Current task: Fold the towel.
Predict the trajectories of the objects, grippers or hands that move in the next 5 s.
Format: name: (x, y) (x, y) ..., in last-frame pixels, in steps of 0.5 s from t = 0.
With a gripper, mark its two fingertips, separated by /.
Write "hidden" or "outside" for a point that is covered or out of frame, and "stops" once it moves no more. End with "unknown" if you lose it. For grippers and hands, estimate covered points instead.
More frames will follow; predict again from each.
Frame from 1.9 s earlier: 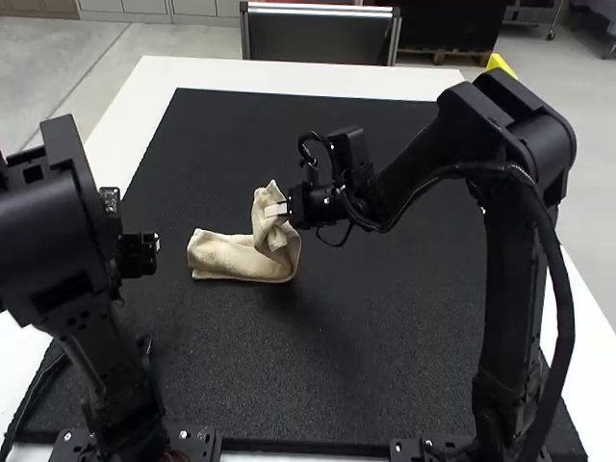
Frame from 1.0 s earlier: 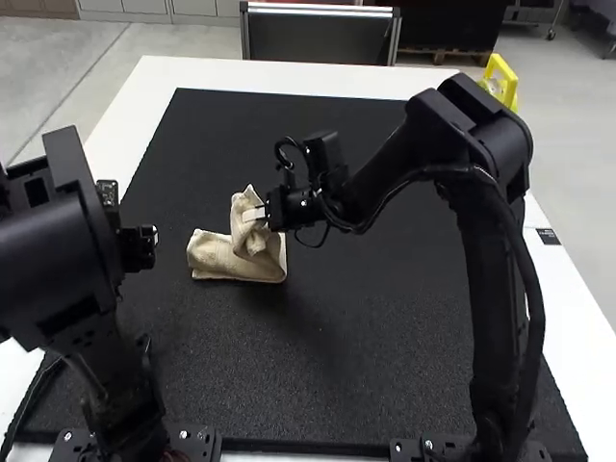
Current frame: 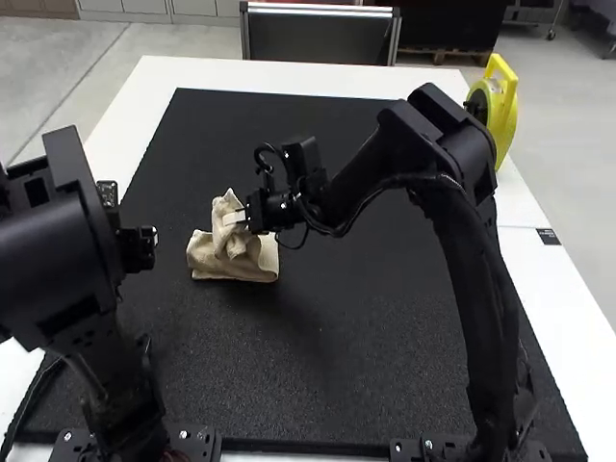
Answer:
beige towel: (234, 246) (228, 244) (217, 245) stops
robot's left gripper: (108, 230)/(152, 226) (108, 231)/(152, 226) (109, 234)/(152, 229) (111, 238)/(154, 233) (114, 241)/(157, 233) (158, 200)/(198, 203) (178, 207)/(214, 211) (174, 219)/(209, 223) (171, 230)/(203, 233) (182, 241)/(210, 243) (192, 245)/(207, 246)
robot's right gripper: (228, 218)/(228, 218) (219, 214)/(220, 214) (208, 213)/(226, 211) (222, 204)/(224, 204) (239, 191)/(239, 191) (283, 190)/(288, 192) (313, 197)/(319, 200) (314, 196)/(321, 199) (323, 196)/(330, 199) (323, 200)/(330, 204) (326, 200)/(333, 204)

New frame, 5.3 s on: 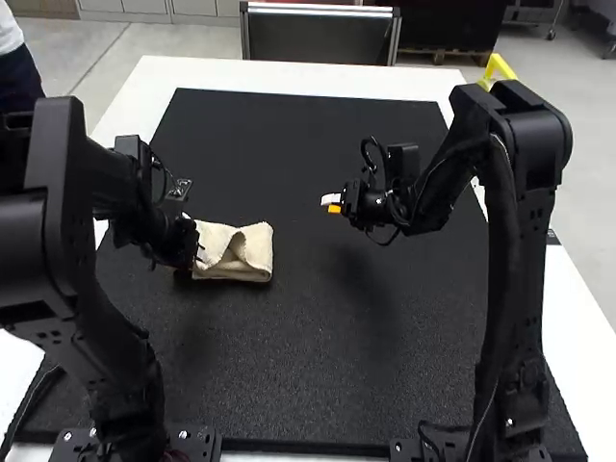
robot's left gripper: (194, 252)/(207, 253) (193, 250)/(208, 251) (193, 249)/(208, 250) (199, 251)/(203, 251) (202, 256)/(202, 256) (192, 240)/(192, 240) (175, 233)/(175, 233) (166, 230)/(166, 230) (155, 230)/(172, 230) (151, 179)/(151, 179) (226, 201)/(226, 201)

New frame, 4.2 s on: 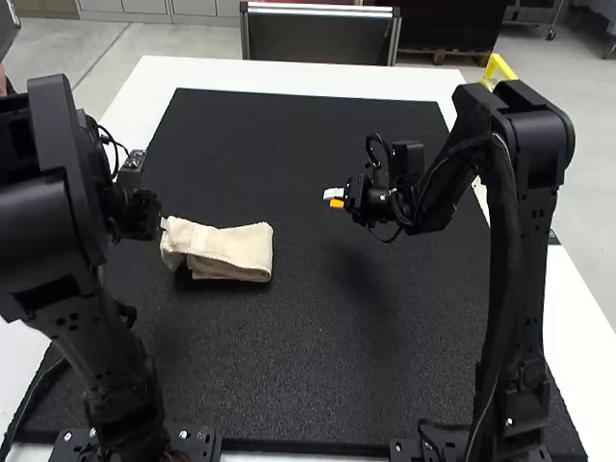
robot's left gripper: (150, 221)/(168, 221) (184, 176)/(184, 176) (234, 214)/(234, 214) (239, 231)/(239, 231) (230, 258)/(230, 258) (210, 262)/(210, 262) (213, 254)/(218, 253) (207, 212)/(216, 211) (205, 224)/(205, 224) (203, 247)/(203, 247) (203, 251)/(204, 251)

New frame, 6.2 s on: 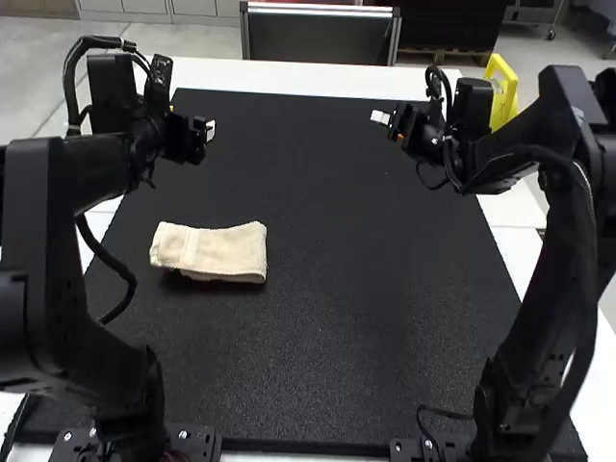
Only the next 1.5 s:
robot's left gripper: (171, 110)/(211, 119) (137, 130)/(187, 133) (107, 139)/(167, 140) (115, 150)/(175, 156)
robot's right gripper: (377, 116)/(398, 123) (423, 128)/(455, 130) (452, 144)/(493, 143) (465, 163)/(515, 151)

